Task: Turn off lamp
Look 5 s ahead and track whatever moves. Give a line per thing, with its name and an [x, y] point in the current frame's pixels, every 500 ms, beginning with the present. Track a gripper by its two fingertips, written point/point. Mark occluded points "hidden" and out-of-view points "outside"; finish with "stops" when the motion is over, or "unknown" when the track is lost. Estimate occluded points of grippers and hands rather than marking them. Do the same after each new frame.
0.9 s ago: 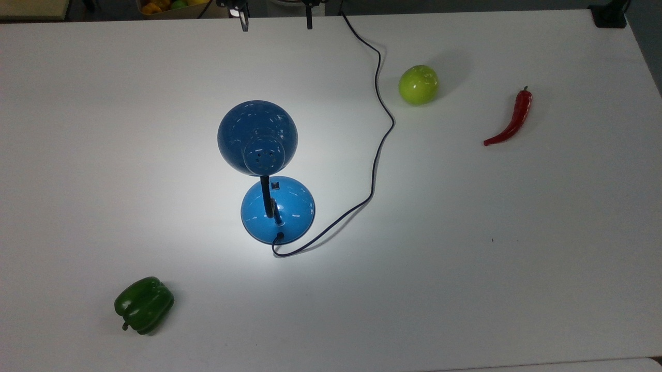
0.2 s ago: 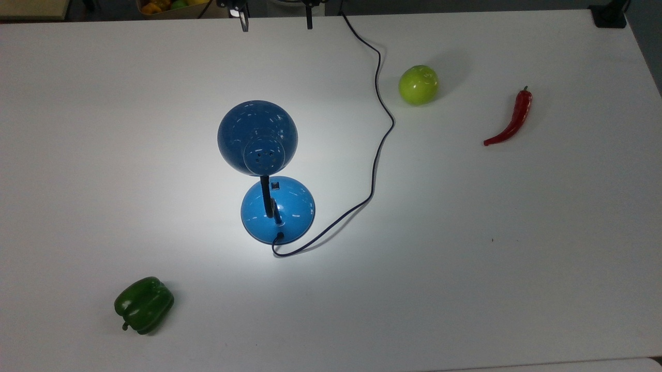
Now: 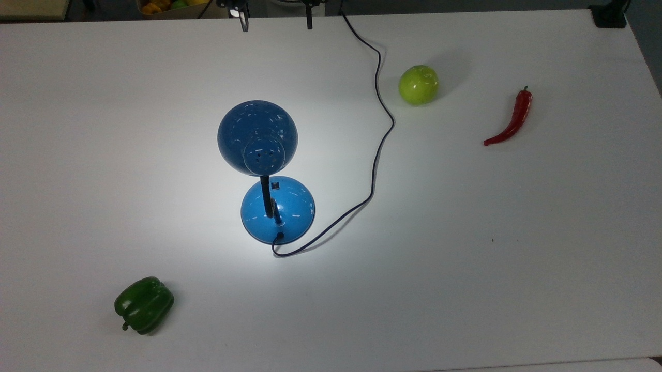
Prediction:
robot gripper: [245, 30]/[309, 28] [247, 31]/[308, 29] [271, 38]/[287, 37] [276, 43]/[285, 42] [278, 54]/[283, 54] [277, 78]/[282, 78] [274, 108]/[279, 108] [272, 136]/[277, 136] [269, 158]/[274, 158] [268, 176]/[273, 176] [270, 185]/[274, 185]

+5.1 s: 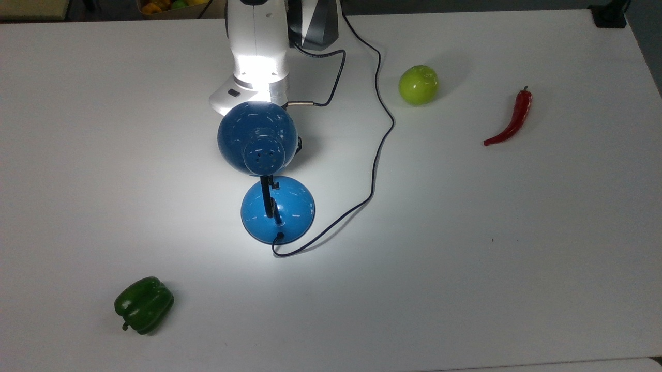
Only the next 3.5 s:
robot gripper: [270, 186]/[274, 186] [270, 188]/[274, 188] [270, 188]/[274, 188] [266, 169]/[271, 169] [258, 121]/[275, 122] [236, 69]/[290, 73] [232, 18]/[294, 22] outside

